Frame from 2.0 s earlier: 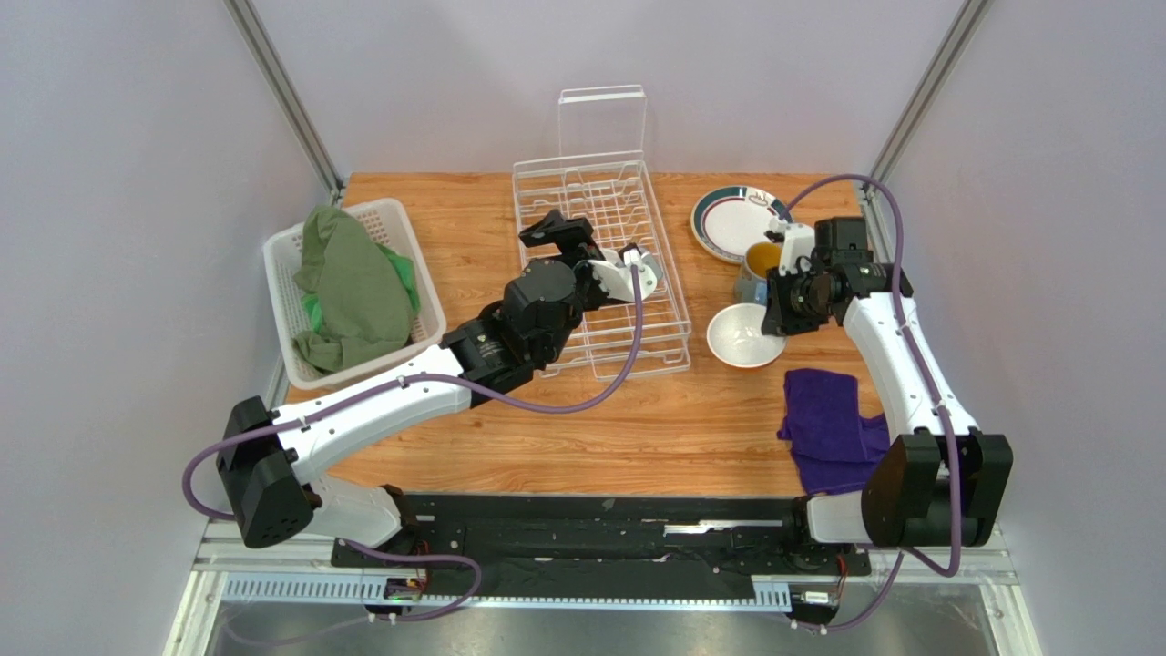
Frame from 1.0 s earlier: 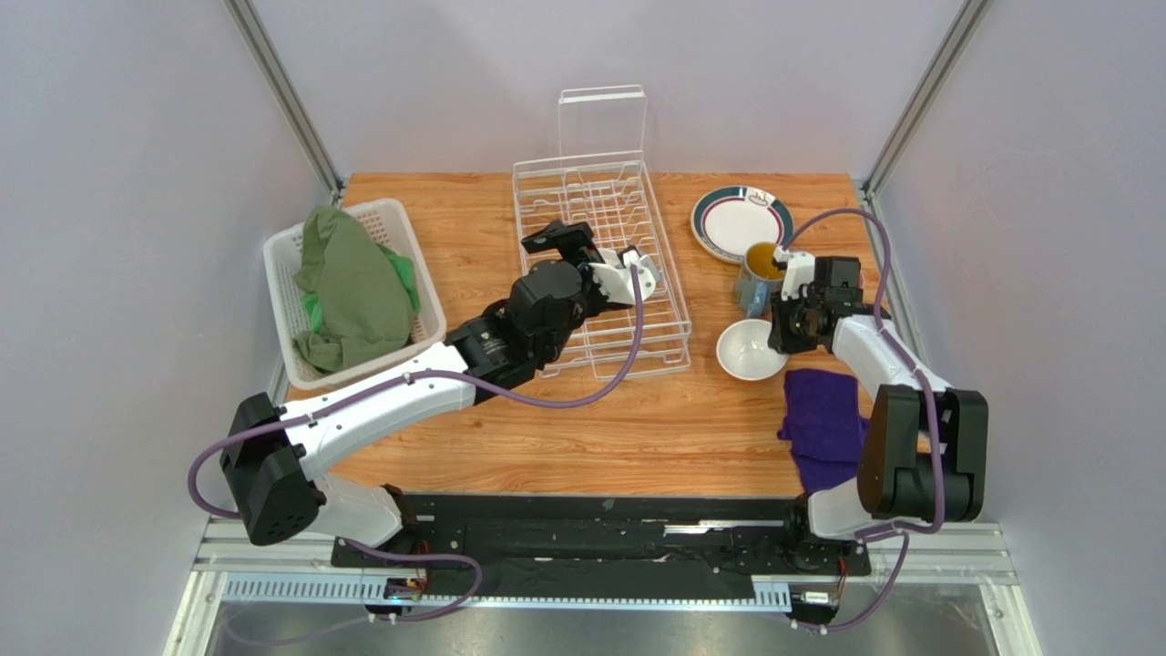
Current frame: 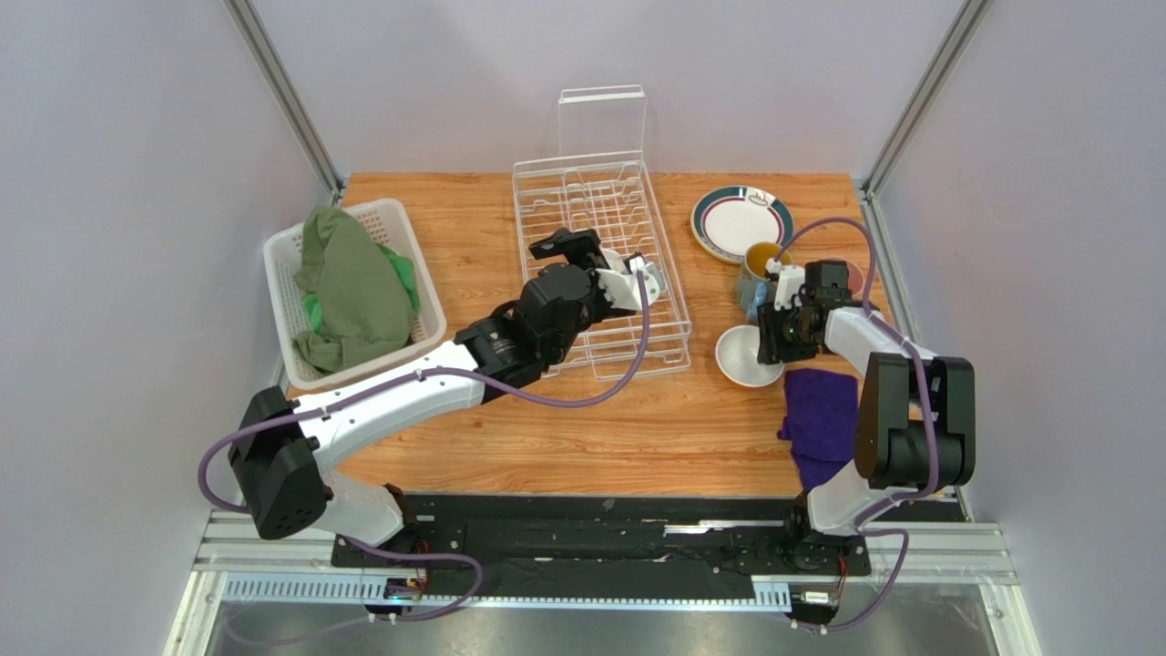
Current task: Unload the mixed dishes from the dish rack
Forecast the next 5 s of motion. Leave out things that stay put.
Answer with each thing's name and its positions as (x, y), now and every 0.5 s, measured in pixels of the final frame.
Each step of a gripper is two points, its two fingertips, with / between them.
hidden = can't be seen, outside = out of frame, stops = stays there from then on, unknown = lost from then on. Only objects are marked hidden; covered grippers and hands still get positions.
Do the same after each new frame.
robot's left gripper: (566, 231)/(592, 276) (579, 233)/(599, 279) (601, 240)/(611, 288) (614, 250)/(617, 297) (612, 255)/(611, 300) (613, 260)/(612, 291) (607, 255)/(607, 281) (601, 245)/(601, 286) (592, 255)/(590, 298) stops
robot's right gripper: (759, 359)/(776, 356) (759, 342)/(789, 337) (752, 319)/(800, 312) (751, 322)/(799, 314) (749, 325)/(797, 317) (749, 331)/(795, 324) (748, 334)/(794, 327) stops

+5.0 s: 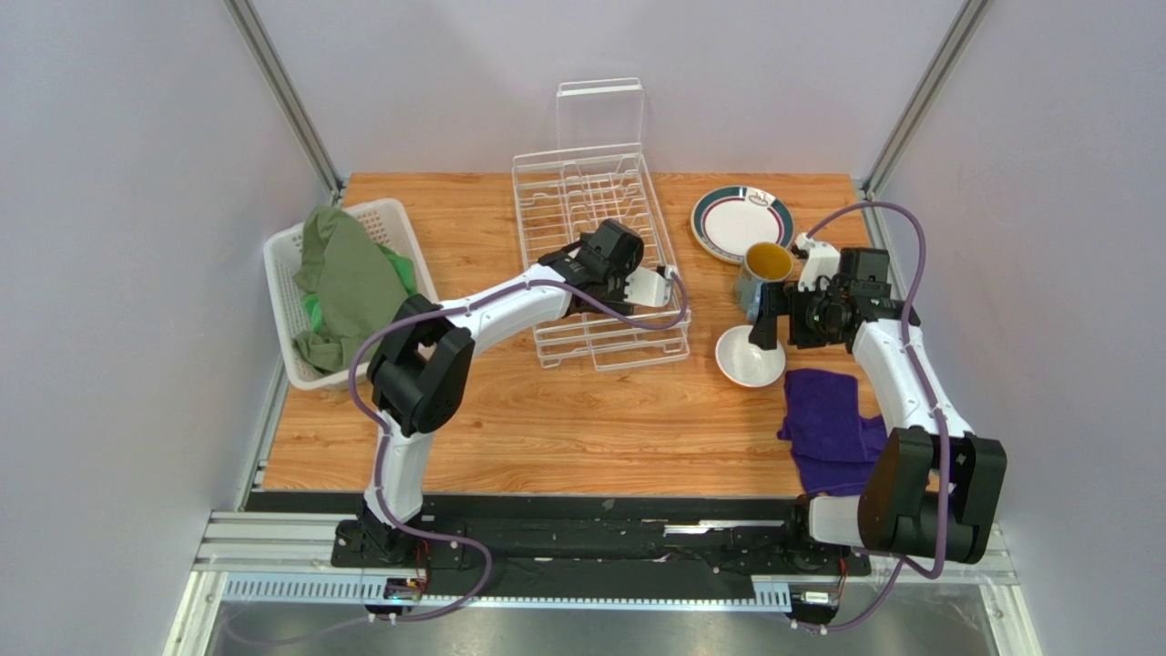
robot's left gripper: (593, 246)/(589, 289) (581, 239)/(575, 282) (568, 248)/(554, 288) (579, 239)/(564, 281) (580, 250)/(563, 291) (581, 259)/(562, 299) (584, 257)/(564, 296) (588, 256)/(568, 293) (589, 258)/(571, 288) (592, 260)/(579, 284) (590, 258)/(579, 282)

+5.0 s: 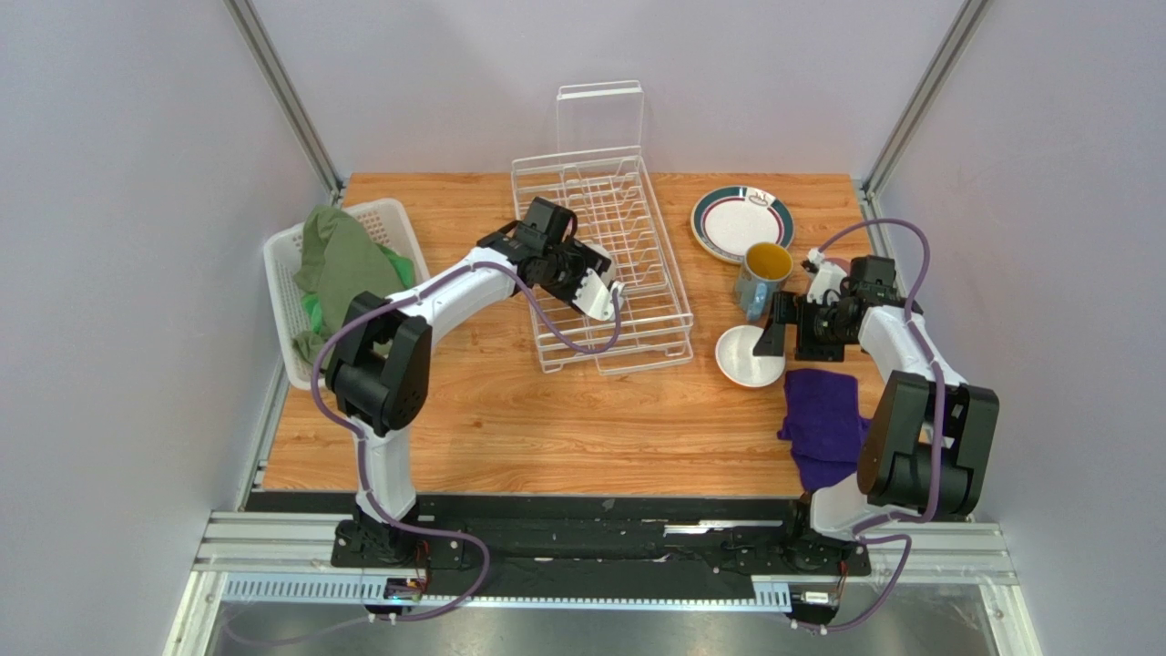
small scalloped cream dish: (596, 266) (597, 237) (607, 231) (636, 295) (689, 472) (745, 605) stops
robot's left gripper: (591, 259)/(579, 283) (593, 224)/(588, 253) (598, 215)/(608, 244) (614, 230)/(628, 248) (632, 238)/(632, 238) (633, 246)/(633, 246) (604, 253)/(624, 278) (584, 268)/(608, 297) (562, 253)/(595, 280) (545, 246)/(587, 271) (538, 238)/(580, 262)
robot's right gripper: (755, 351)/(795, 355) (756, 344)/(797, 347) (752, 280)/(794, 276) (698, 270)/(736, 258) (675, 265)/(712, 253) (684, 318)/(723, 297) (734, 426)/(758, 383) (748, 448)/(771, 400) (733, 392)/(772, 355) (731, 355)/(781, 325) (731, 348)/(782, 321)

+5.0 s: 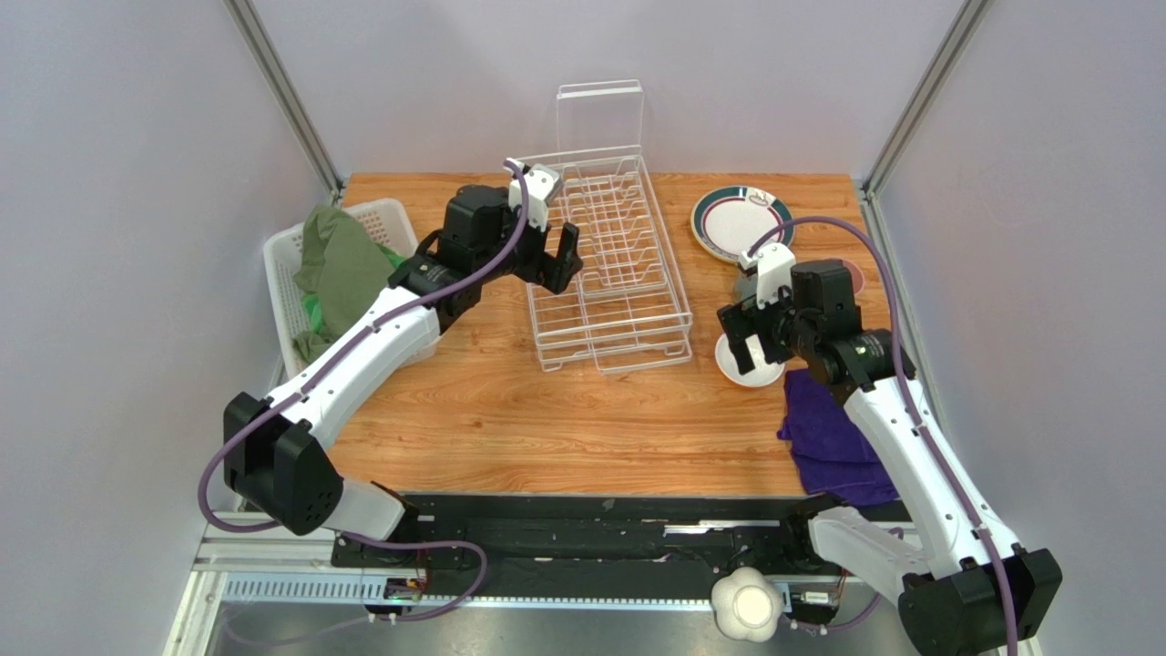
robot's left gripper: (538, 238)/(580, 262) (541, 248)/(582, 274) (542, 251)/(581, 280) (542, 250)/(581, 280) (530, 247)/(571, 275) (448, 251)/(497, 268) (418, 246)/(471, 261) stops
robot's right gripper: (731, 348)/(782, 321) (728, 380)/(769, 342) (723, 430)/(745, 383) (716, 438)/(735, 388) (703, 364)/(740, 320) (705, 323)/(755, 293) (711, 308)/(765, 287) (717, 290)/(774, 273) (721, 265)/(780, 250) stops

